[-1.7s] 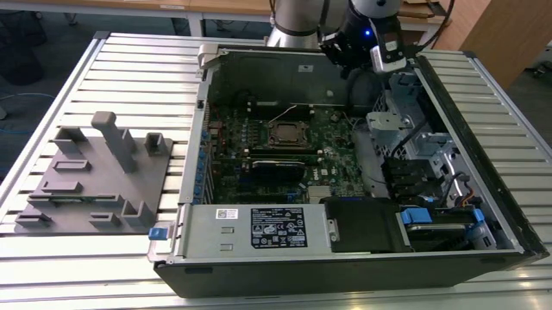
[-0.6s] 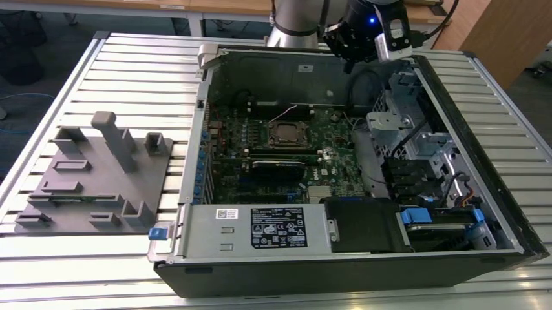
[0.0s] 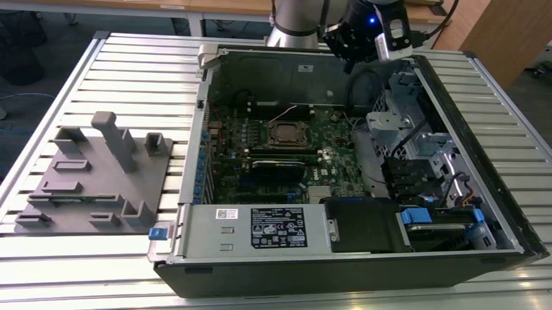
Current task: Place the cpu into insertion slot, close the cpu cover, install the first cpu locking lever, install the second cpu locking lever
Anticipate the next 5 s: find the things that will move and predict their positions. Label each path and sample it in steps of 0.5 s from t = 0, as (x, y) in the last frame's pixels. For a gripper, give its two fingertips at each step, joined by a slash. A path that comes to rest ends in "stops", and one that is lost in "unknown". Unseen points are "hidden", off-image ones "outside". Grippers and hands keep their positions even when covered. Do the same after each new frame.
gripper: (345, 76)/(345, 76) (345, 78)/(345, 78) (346, 82)/(346, 82) (347, 85)/(347, 85) (348, 88)/(348, 88) (349, 91)/(348, 91) (350, 86)/(350, 86) (353, 77)/(353, 77) stops

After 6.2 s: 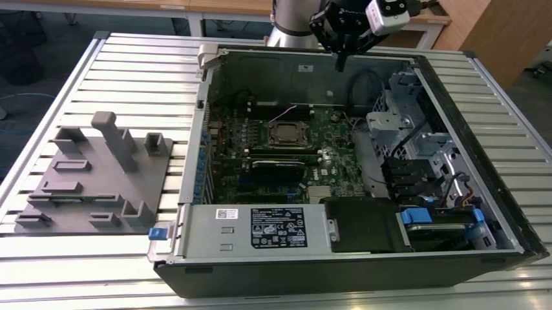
gripper: (338, 76)/(337, 76) (334, 76)/(334, 76) (332, 76)/(332, 76) (330, 76)/(330, 76) (324, 77)/(324, 77) (324, 77)/(324, 77) (324, 77)/(324, 77) (323, 77)/(323, 77) (322, 77)/(322, 77) stops

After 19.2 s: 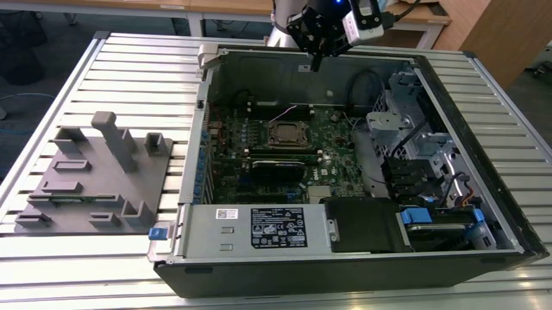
gripper: (314, 76)/(313, 76) (313, 76)/(313, 76) (313, 77)/(313, 77) (313, 78)/(313, 78) (313, 79)/(313, 79) (312, 80)/(312, 80) (312, 83)/(311, 83) (312, 86)/(312, 86) stops

